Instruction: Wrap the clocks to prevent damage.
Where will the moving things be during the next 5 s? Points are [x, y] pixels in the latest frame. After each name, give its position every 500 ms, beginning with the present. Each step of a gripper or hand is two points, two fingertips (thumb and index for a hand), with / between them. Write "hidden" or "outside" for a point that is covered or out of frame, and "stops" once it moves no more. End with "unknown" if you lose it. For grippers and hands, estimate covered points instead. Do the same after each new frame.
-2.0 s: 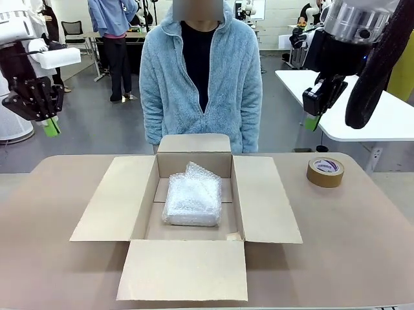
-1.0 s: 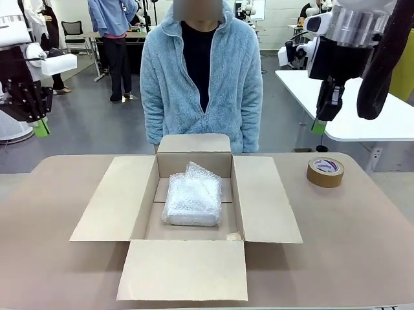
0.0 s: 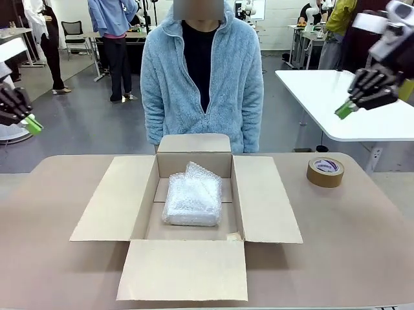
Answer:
hand on the left: outside outside outside outside outside [162, 148]/[157, 153] [155, 172]/[144, 185] [142, 223]/[127, 251] [155, 200]/[147, 224] [180, 188]/[162, 207] [183, 183]/[162, 203]
hand on the right: outside outside [237, 149]/[239, 153] [222, 140]/[227, 146] [211, 149]/[218, 161] [204, 155]/[213, 170] [205, 156]/[215, 170] [207, 158]/[215, 173] [207, 159]/[215, 174] [211, 145]/[215, 158] [225, 136]/[224, 145]
robot's left gripper: [41, 133]/[41, 133] [19, 151]/[19, 151] outside stops
robot's right gripper: [335, 117]/[335, 117] [369, 143]/[369, 143] [372, 157]/[372, 157] stops

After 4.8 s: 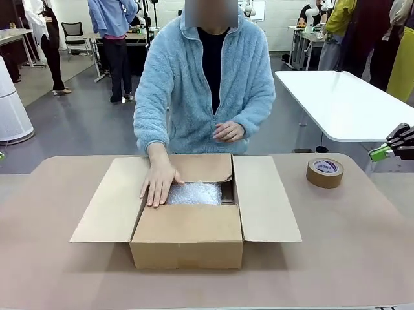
hand on the right: [216, 125]/[213, 134] [238, 153]/[239, 160] [239, 159]/[242, 166] [239, 159]/[242, 166] [240, 160]/[243, 167] stops
robot's right gripper: [371, 157]/[371, 158] [371, 157]/[371, 158] [371, 157]/[371, 158] [371, 157]/[371, 158] [371, 157]/[371, 158] [353, 160]/[354, 161] [323, 195]/[324, 195] [313, 207]/[313, 207] [313, 206]/[313, 206] [293, 212]/[293, 213] [286, 202]/[286, 203]

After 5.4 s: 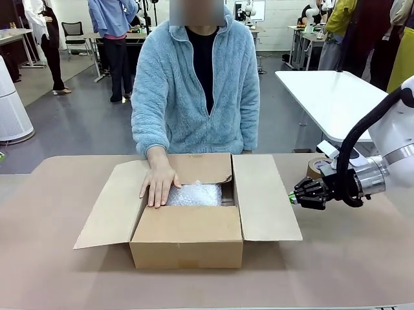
hand on the left: [180, 187]/[164, 204] [180, 188]/[163, 205] [179, 188]/[162, 205] [179, 188]/[162, 205] [179, 188]/[162, 205] [179, 188]/[162, 205] [180, 188]/[163, 205] [177, 178]/[162, 197] [169, 164]/[161, 177] [161, 160]/[158, 168] [162, 164]/[159, 172]
robot's right gripper: [281, 202]/[281, 202] [277, 204]/[277, 204] [273, 202]/[273, 202] [267, 184]/[267, 184] [249, 182]/[249, 182] [226, 184]/[226, 185] [213, 188]/[213, 188] [209, 186]/[209, 186] stops

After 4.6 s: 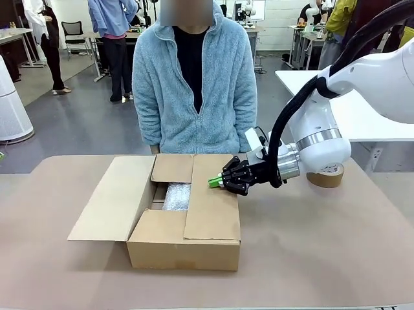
brown tape roll: [325, 172] [325, 172] [325, 172] [325, 172] [320, 168] [297, 146] [243, 124] [216, 113] [209, 111] [196, 116] [193, 124]
hand on the left: [160, 161]/[157, 170] [162, 164]/[160, 172] [161, 164]/[158, 172] [167, 162]/[165, 170] [172, 159]/[170, 167] [178, 156]/[174, 163] [194, 128]/[200, 139] [200, 111]/[209, 124] [195, 109]/[202, 121] [183, 123]/[191, 130] [182, 131]/[188, 138]
hand on the right: outside outside outside outside outside [285, 134]/[293, 145] [251, 118]/[247, 130] [231, 111]/[221, 122] [223, 111]/[214, 120] [204, 105]/[201, 119] [196, 108]/[199, 120]
robot's left gripper: outside outside [17, 172]/[17, 172] [79, 202]/[79, 202] [91, 203]/[91, 203] [91, 204]/[91, 204] [94, 201]/[94, 201] [98, 189]/[98, 189] [108, 182]/[108, 182] [122, 178]/[122, 178] [125, 178]/[125, 178]

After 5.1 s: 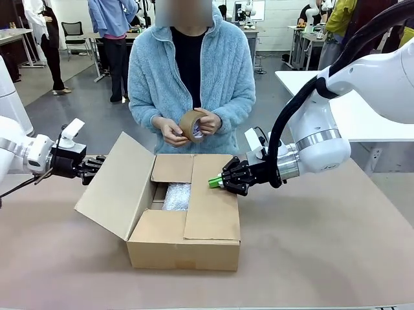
brown tape roll: [193, 126] [195, 125] [196, 121] [192, 127] [188, 137] [190, 156] [190, 156] [188, 155] [188, 155] [188, 152] [190, 144]
hand on the left: [182, 132]/[188, 139] [186, 131]/[188, 137] [185, 126]/[184, 131] [182, 130]/[181, 136] [180, 146]/[178, 153] [179, 196]/[176, 204] [178, 239]/[176, 249] [179, 251]/[179, 260] [190, 251]/[182, 262] [204, 241]/[188, 257] [205, 240]/[188, 258]
hand on the right: [195, 109]/[200, 120] [193, 110]/[199, 116] [198, 109]/[199, 115] [193, 110]/[196, 119] [188, 116]/[195, 128] [187, 136]/[199, 147] [189, 136]/[199, 147] [188, 137]/[198, 149] [187, 138]/[198, 150] [190, 132]/[197, 144] [192, 121]/[197, 133]
robot's left gripper: [126, 177]/[126, 177] [142, 177]/[142, 177] [159, 185]/[159, 185] stops

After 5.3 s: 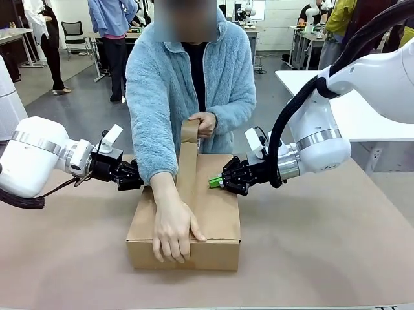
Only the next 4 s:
brown tape roll: [190, 139] [193, 150] [193, 156] [193, 158] [196, 153] [245, 152] [285, 162] [300, 178] [303, 181]
hand on the left: [205, 240]/[188, 258] [206, 234]/[188, 258] [209, 228]/[190, 254] [209, 187]/[199, 208] [206, 156]/[206, 172] [203, 155]/[207, 165] [199, 153]/[205, 159] [196, 147]/[202, 153] [169, 157]/[166, 164]
hand on the right: [189, 119]/[198, 129] [192, 134]/[201, 141] [193, 141]/[201, 148] [192, 144]/[201, 150] [195, 140]/[203, 147] [238, 138]/[246, 145] [259, 139]/[265, 146] [247, 141]/[252, 149] outside

